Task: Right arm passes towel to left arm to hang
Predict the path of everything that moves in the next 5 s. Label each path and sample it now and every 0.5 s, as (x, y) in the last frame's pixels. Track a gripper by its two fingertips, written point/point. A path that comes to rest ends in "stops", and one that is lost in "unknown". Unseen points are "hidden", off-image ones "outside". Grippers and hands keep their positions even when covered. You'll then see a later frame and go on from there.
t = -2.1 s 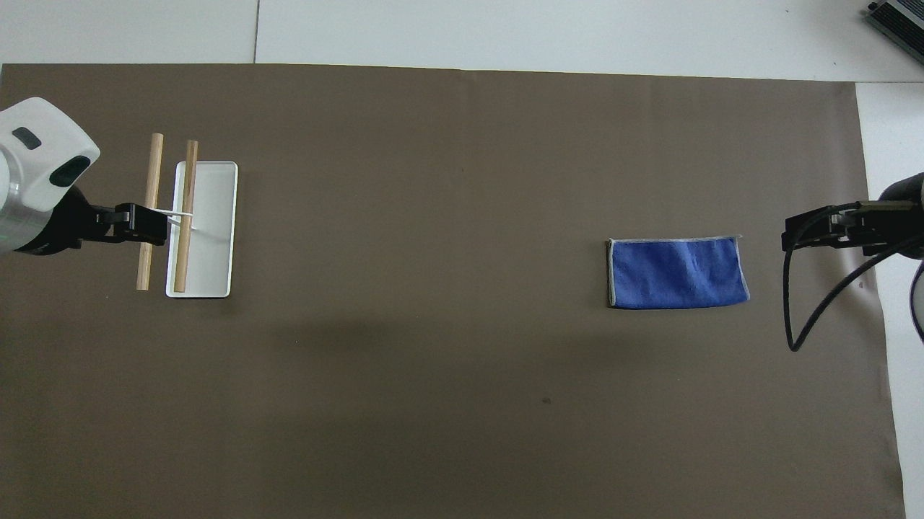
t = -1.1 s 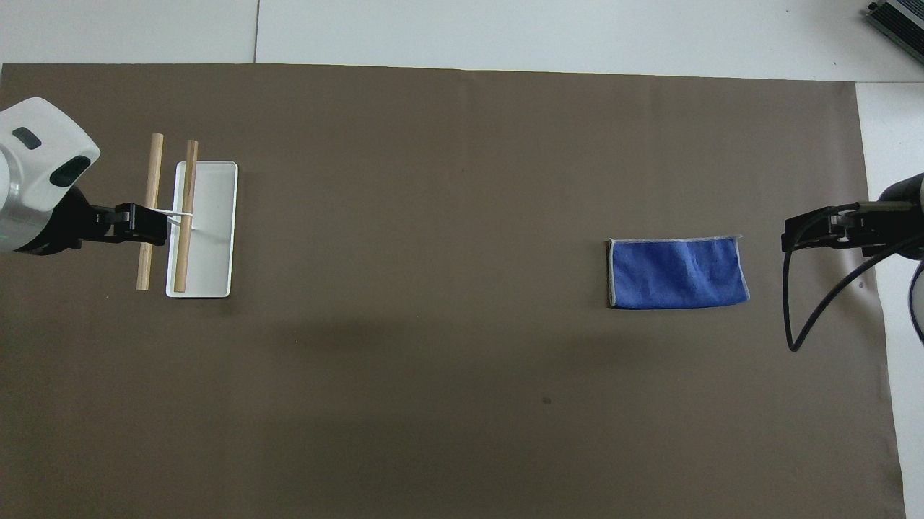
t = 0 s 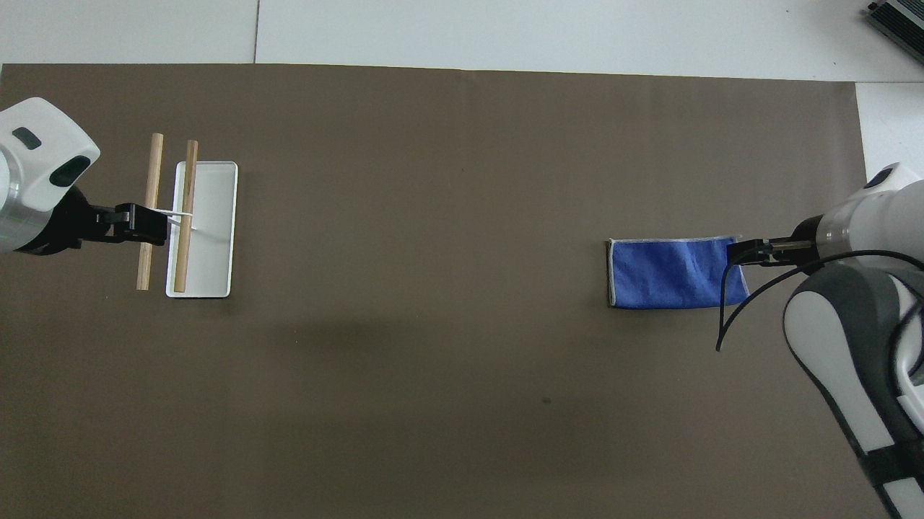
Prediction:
blue towel: (677, 272) (677, 272) (677, 272) (675, 272) (669, 269) (658, 257) (643, 215) (593, 186) (540, 174) (497, 170) (481, 172)
robot's right gripper: (794, 256)/(733, 257) (737, 265)/(686, 269) (724, 271)/(675, 276) (715, 275)/(673, 280) (685, 273)/(681, 273) (685, 254)/(683, 254) (666, 222)/(664, 221) (607, 190)/(606, 189) (552, 171)/(552, 169) (519, 158)/(519, 155) (504, 160)/(504, 158)

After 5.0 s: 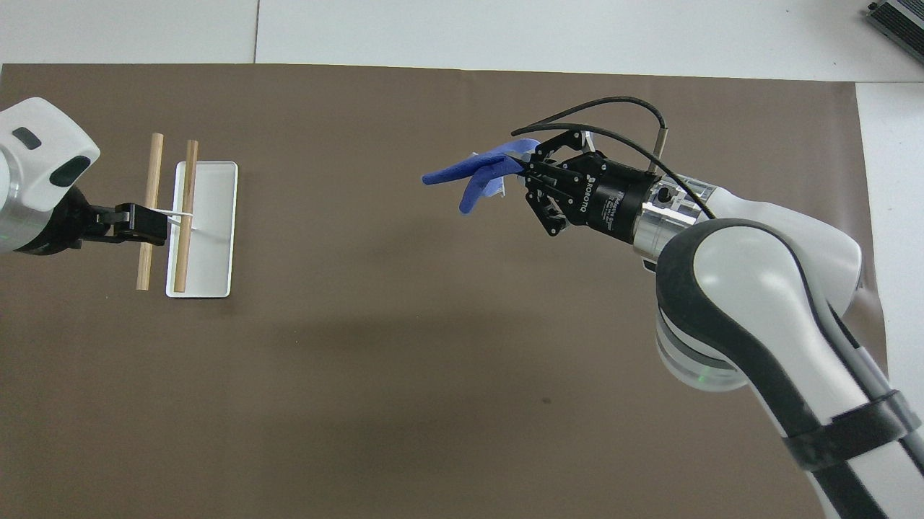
blue towel: (481, 172) (476, 174) (468, 172) (439, 181) (422, 187) (422, 186) (425, 181) (415, 197) (315, 154) (235, 158) (197, 172)
robot's left gripper: (159, 236)/(81, 239) (167, 237)/(89, 239) (254, 222)/(193, 251) (328, 133)/(319, 204) (373, 123)/(376, 193) (383, 129)/(385, 178) (386, 152)/(386, 153) (377, 147)/(377, 148) (301, 119)/(301, 121) (195, 116)/(195, 117) (166, 140)/(166, 142)
robot's right gripper: (504, 160)/(504, 158) (500, 162)/(500, 160) (497, 158)/(497, 155) (462, 172)/(463, 169) (447, 178)/(448, 176) (447, 178)/(448, 176) (448, 178)/(449, 175) (471, 190)/(479, 154) (538, 205)/(526, 162) (605, 172)/(573, 145) (673, 172)/(624, 175)

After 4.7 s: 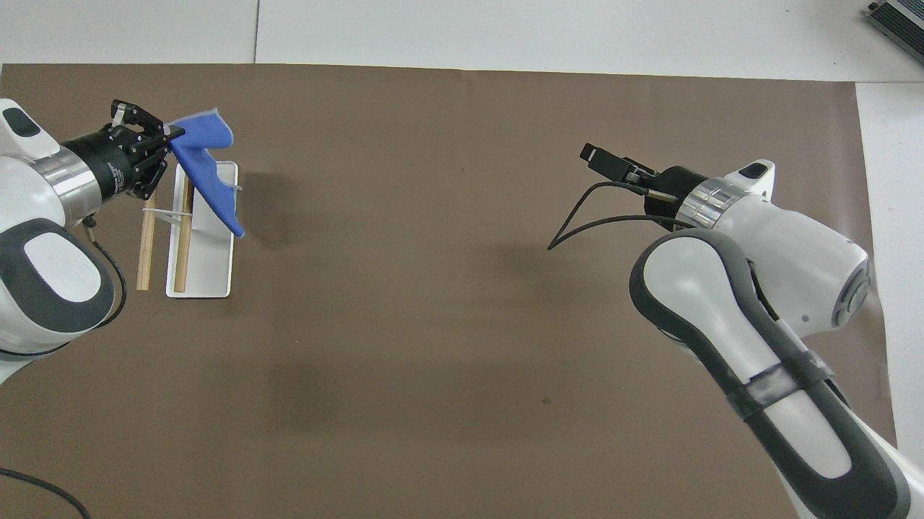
blue towel: (206, 164) (192, 176) (179, 186) (171, 190) (164, 194) (171, 202) (178, 205) stops
robot's left gripper: (180, 129)/(180, 130) (159, 149)/(159, 151) (124, 163)/(124, 164) (83, 166)/(83, 168) (89, 189)/(89, 190) (105, 218)/(105, 220) (108, 213)/(107, 245) (107, 203)/(99, 255) (26, 201)/outside (81, 210)/(8, 237) (67, 216)/outside
robot's right gripper: (624, 167)/(585, 150) (694, 172)/(642, 183) (770, 181)/(704, 184) (861, 223)/(783, 214) (873, 246)/(795, 234) (868, 253)/(791, 242) (867, 257)/(790, 245) stops

